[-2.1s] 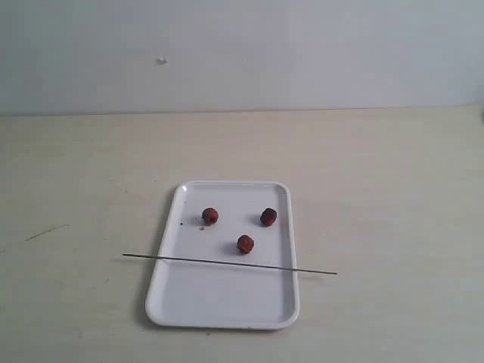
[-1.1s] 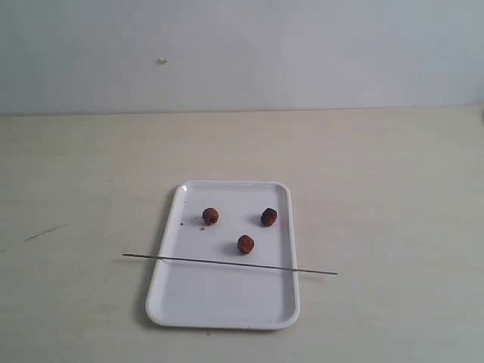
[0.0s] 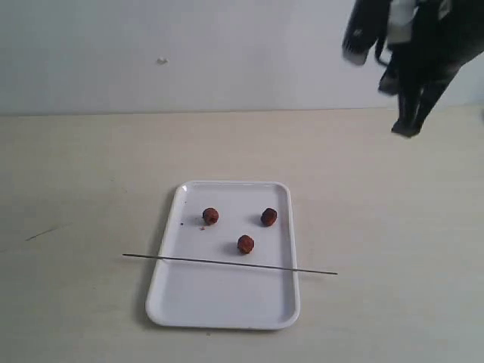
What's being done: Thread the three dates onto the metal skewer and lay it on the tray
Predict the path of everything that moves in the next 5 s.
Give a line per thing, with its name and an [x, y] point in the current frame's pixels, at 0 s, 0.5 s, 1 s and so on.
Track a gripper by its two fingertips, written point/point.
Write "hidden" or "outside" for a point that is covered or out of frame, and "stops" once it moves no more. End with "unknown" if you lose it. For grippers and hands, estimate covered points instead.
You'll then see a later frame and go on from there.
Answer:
thin metal skewer: [230, 264] [230, 264] [230, 264] [230, 264] [230, 264] [231, 262] [226, 240] [212, 191] [220, 41] [223, 68] [232, 96]
robot's right gripper: [382, 93]/[382, 93] [270, 245]/[268, 231] [268, 270]/[265, 244] [266, 276]/[267, 243] [275, 286]/[276, 251] [272, 280]/[275, 245] [274, 273]/[274, 271] [263, 213]/[264, 211] [228, 69]/[230, 68] [242, 129]/[243, 127] [251, 137]/[252, 136]

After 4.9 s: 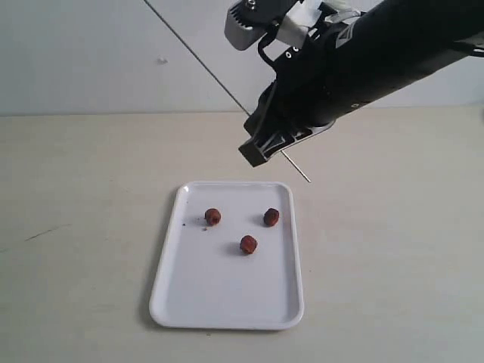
thin metal skewer: [225, 89] [259, 122] [281, 143] [286, 145] [285, 139] [312, 189] [331, 240] [334, 248] [336, 252] [351, 272] [350, 270]
robot's left gripper: outside outside outside outside outside outside outside/[89, 17] outside/[63, 35] [117, 110]/[151, 126] [165, 181]/[205, 186] [191, 196]/[230, 190]
robot's right gripper: [249, 130]/[250, 129] [280, 174]/[280, 172] [318, 178]/[318, 177] [318, 182]/[319, 181] [315, 178]/[316, 177] [332, 226]/[334, 225] [354, 287]/[355, 286] [351, 283]/[352, 282] [354, 287]/[355, 286] [371, 312]/[372, 311] [368, 310]/[370, 309]

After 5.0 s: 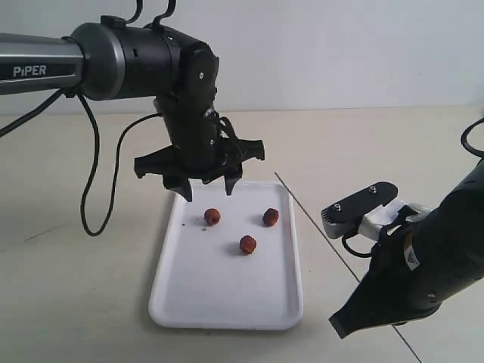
dark red date: [213, 216] [213, 216] [213, 216] [213, 216] [213, 216] [214, 216] [215, 216] [214, 216] [212, 215] [209, 213] [197, 201]
robot's left gripper: [191, 196]/[230, 190] [197, 219]/[237, 203] [192, 226]/[233, 209] [199, 230]/[239, 212] [206, 228]/[232, 216] [209, 228]/[235, 216] [209, 230]/[235, 218] [210, 227]/[228, 219] [206, 227]/[225, 219] [210, 224]/[220, 220] [193, 212]/[209, 207]

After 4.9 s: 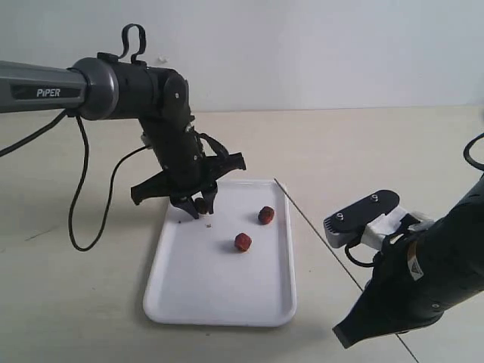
thin metal skewer: [350, 274] [310, 275] [275, 268] [251, 268] [234, 270] [219, 266] [233, 263] [236, 258] [239, 256] [242, 258] [238, 252]
dark red date: [200, 205] [188, 191] hidden hidden hidden hidden hidden hidden hidden hidden hidden
robot's left gripper: [198, 215]/[213, 210] [192, 195]/[206, 189] [210, 152]/[220, 144] [218, 149]/[228, 141] stops
robot's right gripper: [370, 317]/[371, 316] [330, 329]/[331, 328] [305, 334]/[306, 333] [263, 333]/[264, 332] [234, 327]/[236, 327] [217, 317]/[219, 317] [232, 318]/[233, 318] [237, 304]/[238, 304] [238, 289]/[239, 289] [241, 296]/[242, 296] [231, 282]/[232, 282]

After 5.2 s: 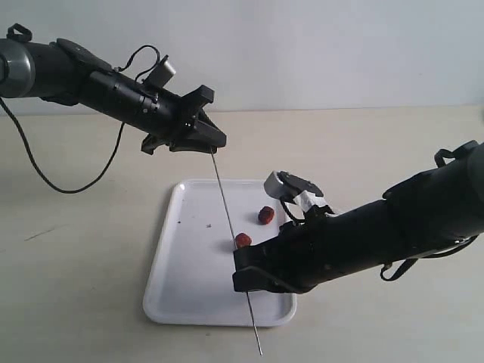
thin metal skewer: [236, 248] [235, 244] [235, 239] [234, 235] [229, 204] [223, 165] [219, 162] [219, 153] [217, 153] [235, 152] [269, 151]
dark red date: hidden hidden hidden hidden hidden hidden hidden hidden [213, 137] [233, 136] [266, 134]
robot's left gripper: [218, 150]/[228, 143] [209, 146]/[218, 139] [213, 148]/[223, 140] [217, 148]/[227, 141] [217, 148]/[227, 140] [218, 147]/[227, 139] [221, 146]/[230, 137] [222, 145]/[231, 137] [216, 149]/[236, 133] [210, 152]/[232, 138] [210, 135]/[231, 125]
robot's right gripper: [233, 282]/[234, 282] [231, 282]/[232, 282] [233, 282]/[234, 282] [231, 269]/[232, 269] [223, 235]/[224, 236] [225, 197]/[226, 197] [217, 191]/[218, 191] [216, 183]/[217, 183] [215, 184]/[216, 184] [223, 182]/[224, 182] [266, 178]/[267, 178]

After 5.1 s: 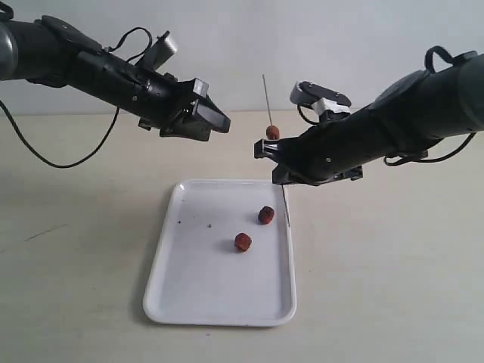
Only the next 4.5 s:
thin metal skewer: [276, 150] [333, 158] [334, 162] stops
dark red date: [272, 133] [323, 138] [323, 142] stops
robot's left gripper: [209, 137]/[230, 128] [237, 174]/[257, 183] [221, 203]/[246, 221] [227, 224]/[259, 236] [231, 229]/[264, 242] [232, 230]/[266, 240] [228, 234]/[262, 244] [228, 239]/[262, 249] [232, 242]/[255, 248] [232, 242]/[254, 249]
robot's right gripper: [276, 178]/[277, 178] [336, 191]/[337, 191] [339, 195]/[340, 194] stops

